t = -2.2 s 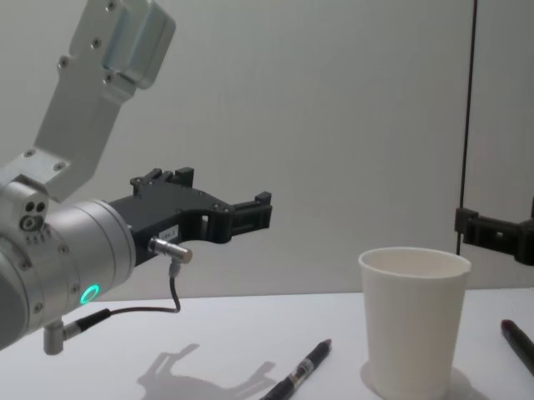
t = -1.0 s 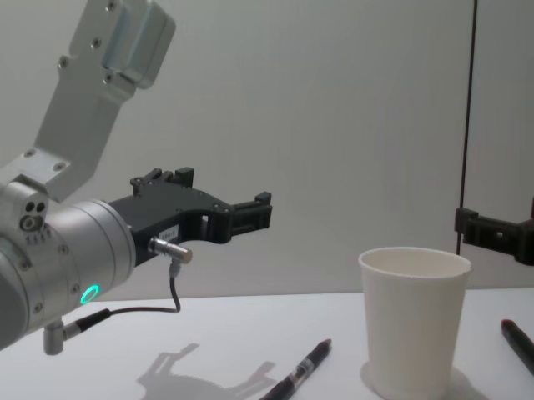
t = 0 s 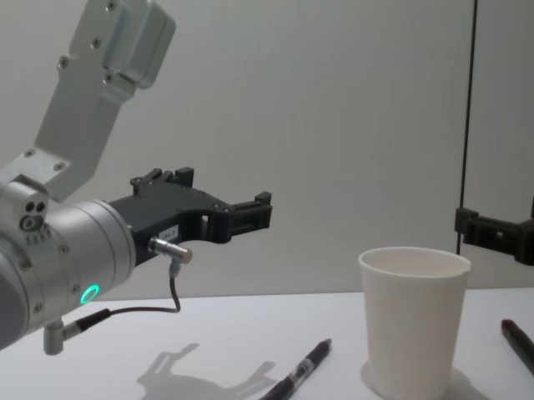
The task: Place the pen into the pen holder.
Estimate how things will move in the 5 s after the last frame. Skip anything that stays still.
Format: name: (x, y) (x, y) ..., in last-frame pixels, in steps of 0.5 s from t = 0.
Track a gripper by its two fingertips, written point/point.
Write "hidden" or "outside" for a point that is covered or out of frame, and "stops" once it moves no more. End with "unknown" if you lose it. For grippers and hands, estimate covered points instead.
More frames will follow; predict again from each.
right gripper: (461, 221)/(532, 206) outside outside outside (531, 277)/(532, 271) (506, 289)/(531, 282) (476, 304)/(528, 295) (461, 318)/(528, 308) (469, 330)/(532, 320) (475, 335)/(532, 326) (480, 336)/(530, 327)

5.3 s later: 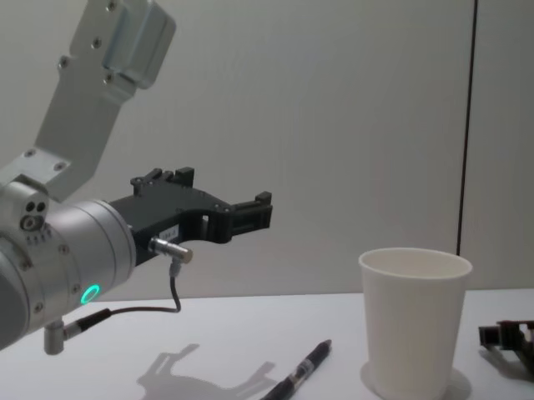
black marker with red ends: (531, 354) (531, 354) (531, 354) (530, 354) (529, 355) (526, 346) (507, 293) (478, 211) (448, 130) (405, 59) (362, 21)
right gripper: (482, 336)/(529, 328) (486, 336)/(524, 329) (489, 336)/(522, 330) (492, 336)/(519, 330) (495, 335)/(516, 331) (493, 325)/(510, 321) (470, 267)/(487, 264) (441, 185)/(459, 181) (411, 102)/(431, 96) (369, 27)/(390, 25) (324, 0)/(346, 0)

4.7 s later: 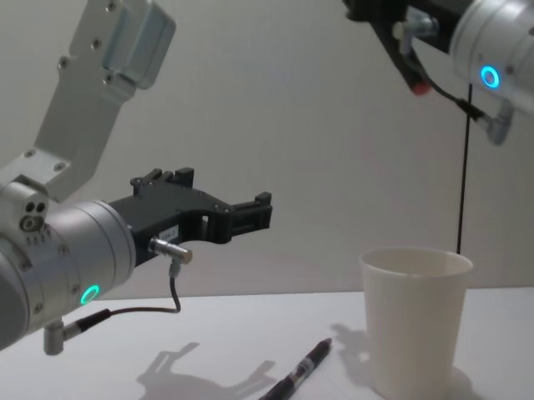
black marker with red ends: (385, 33) (353, 19) (386, 31) (416, 60) (425, 100) (418, 134) (404, 160) (390, 184) (377, 196) (375, 199) (376, 235)
white paper cup: (414, 323) (414, 323) (414, 323) (414, 323) (414, 323) (414, 323) (414, 323) (412, 323) (400, 320) (393, 318) (390, 317)
right gripper: (349, 0)/(370, 0) (313, 0)/(336, 0) (345, 0)/(368, 0) (375, 14)/(399, 8) (386, 54)/(410, 43) (380, 90)/(404, 79) (366, 118)/(389, 107) (352, 143)/(375, 133) (340, 155)/(363, 146) (337, 158)/(360, 149) (327, 161)/(368, 148)

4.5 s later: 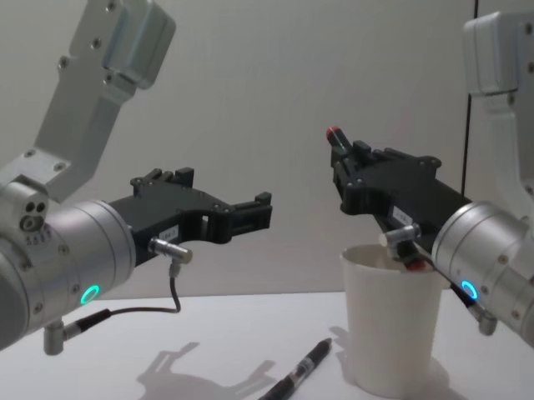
black marker with red ends: (375, 199) (376, 235) (378, 270) (382, 284) stops
left gripper: (186, 177)/(264, 203) (186, 177)/(264, 203) (186, 177)/(264, 203) (186, 177)/(264, 203) (186, 177)/(264, 203) (186, 177)/(264, 203) (186, 177)/(264, 203) (187, 178)/(265, 205) (185, 193)/(263, 222) (179, 228)/(255, 261) (194, 267)/(278, 302)
right gripper: (337, 158)/(360, 149) (327, 161)/(368, 148) (316, 163)/(376, 146) (325, 135)/(399, 114) (385, 55)/(462, 41) (456, 0)/(525, 0) (469, 0)/(532, 0) (474, 19)/(532, 13) (497, 47)/(532, 32) outside outside

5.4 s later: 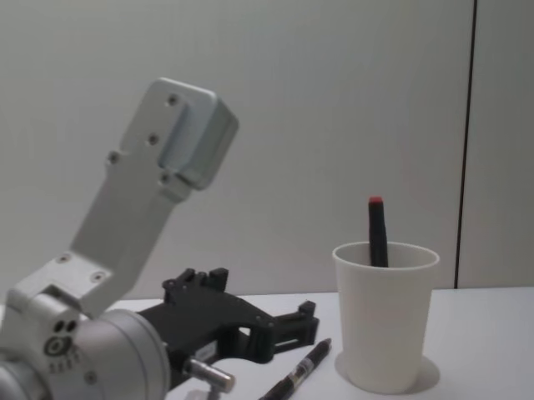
left gripper: (220, 277)/(308, 314) (249, 296)/(338, 337) (270, 308)/(357, 354) (257, 329)/(345, 373) (245, 351)/(334, 392) (244, 360)/(333, 397) (245, 365)/(334, 398) (247, 370)/(336, 398) (253, 372)/(335, 398) (259, 375)/(334, 398) (265, 377)/(333, 398)

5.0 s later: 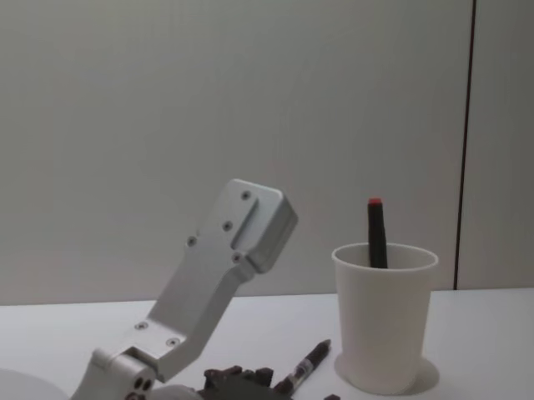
black ballpoint pen: (292, 379) (301, 384) (307, 384) (307, 384) (307, 384) (299, 371) (265, 277) (232, 182) (241, 139) (261, 109) (289, 82)
left gripper: (265, 377)/(333, 398) (281, 387)/(309, 398) (282, 388)/(303, 397) (282, 388)/(303, 397) (282, 388)/(303, 397) (274, 373)/(295, 383) (240, 279)/(262, 288) (206, 185)/(229, 193) (214, 145)/(237, 152) (233, 117)/(257, 124) (259, 91)/(284, 98)
right gripper: outside outside outside outside outside outside outside outside outside (522, 105)/(532, 100) (496, 78)/(532, 73)

